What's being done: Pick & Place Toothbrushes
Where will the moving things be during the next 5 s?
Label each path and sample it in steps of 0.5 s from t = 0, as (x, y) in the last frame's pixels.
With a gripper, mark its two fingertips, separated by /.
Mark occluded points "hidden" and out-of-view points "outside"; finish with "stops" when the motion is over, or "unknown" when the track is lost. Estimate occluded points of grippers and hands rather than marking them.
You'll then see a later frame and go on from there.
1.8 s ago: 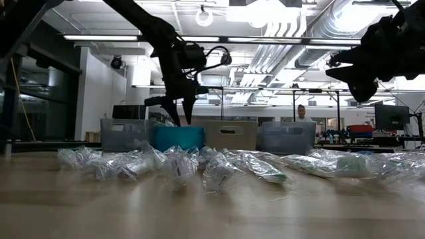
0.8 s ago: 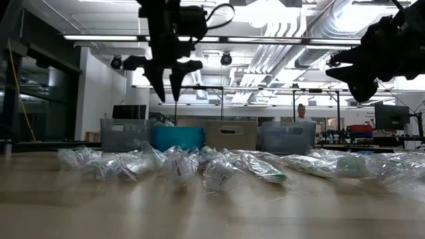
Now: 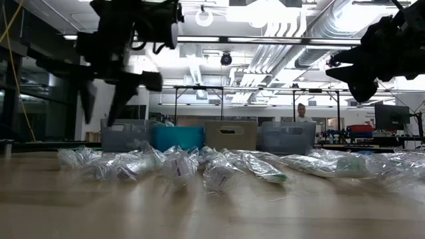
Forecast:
plastic-wrapped toothbrush: (72, 158) (72, 158) (63, 158) (68, 141) (121, 81) (174, 70) (163, 91) (151, 112) (140, 126) (135, 135) (135, 137)
robot's left gripper: (106, 124)/(86, 122) (91, 151)/(70, 149) (86, 160)/(74, 159) (90, 142)/(88, 142) (131, 94)/(129, 94) (171, 75)/(171, 76) (173, 95)/(173, 95) (147, 111)/(146, 111) (138, 123)/(137, 123) (139, 127)/(134, 127) (147, 107)/(143, 108)

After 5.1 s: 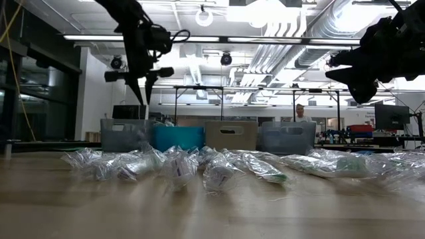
robot's left gripper: (148, 103)/(143, 104) (153, 96)/(147, 97) (166, 91)/(161, 92) (157, 83)/(153, 84) (138, 56)/(134, 57) (132, 46)/(128, 47) (129, 53)/(126, 53) (115, 52)/(113, 52) (107, 66)/(104, 67) (104, 74)/(101, 75) (105, 74)/(101, 75)

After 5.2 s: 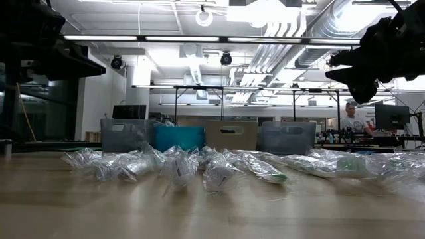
robot's right gripper: (333, 63)/(327, 75) (332, 61)/(327, 76) (334, 61)/(334, 76) (334, 59)/(344, 71) (382, 96)/(406, 98) outside outside outside outside outside outside

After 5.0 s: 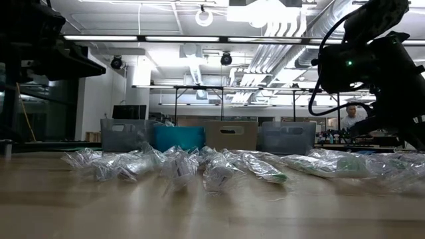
plastic-wrapped toothbrush: (416, 158) (416, 146) (365, 102) (337, 111) (308, 121) (286, 130) (286, 135) (286, 141) stops
robot's right gripper: outside outside (349, 98)/(350, 98) (287, 81)/(287, 82) (277, 105)/(278, 105) (282, 127)/(282, 127) (280, 126)/(286, 126) (272, 95)/(282, 98) (310, 94)/(321, 99) (375, 113)/(392, 118) (411, 140)/outside

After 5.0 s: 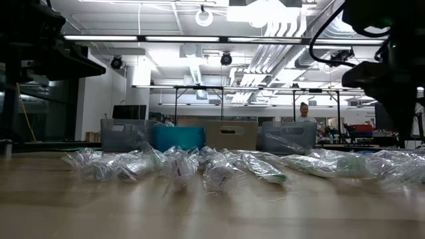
plastic-wrapped orange toothbrush: (420, 171) (420, 171) (420, 171) (420, 133) (409, 99) (352, 84) (301, 100) (280, 123) (279, 136) stops
robot's right gripper: (411, 140)/outside outside outside outside (416, 89)/(418, 89) (325, 79)/(326, 79) (286, 95)/(286, 95) (269, 115)/(270, 116) (270, 120)/(274, 120) (281, 106)/(290, 108) (336, 100)/(348, 103)

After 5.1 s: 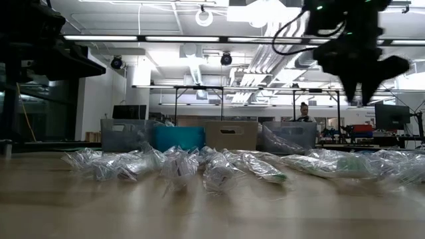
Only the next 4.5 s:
plastic-wrapped toothbrush: hidden hidden hidden hidden hidden hidden (415, 137) (367, 85) (295, 46) (274, 38)
robot's left gripper: (105, 75)/(101, 76) (105, 75)/(101, 75) (105, 75)/(101, 76) (105, 75)/(101, 76) (105, 75)/(101, 75) (105, 75)/(101, 75) (105, 75)/(101, 76) (106, 74)/(102, 76) (107, 69)/(104, 72) (110, 59)/(107, 58)
robot's right gripper: (354, 103)/(367, 106) (415, 112)/outside outside outside outside outside outside (376, 87)/(376, 87) (288, 46)/(288, 46) (271, 42)/(271, 42)

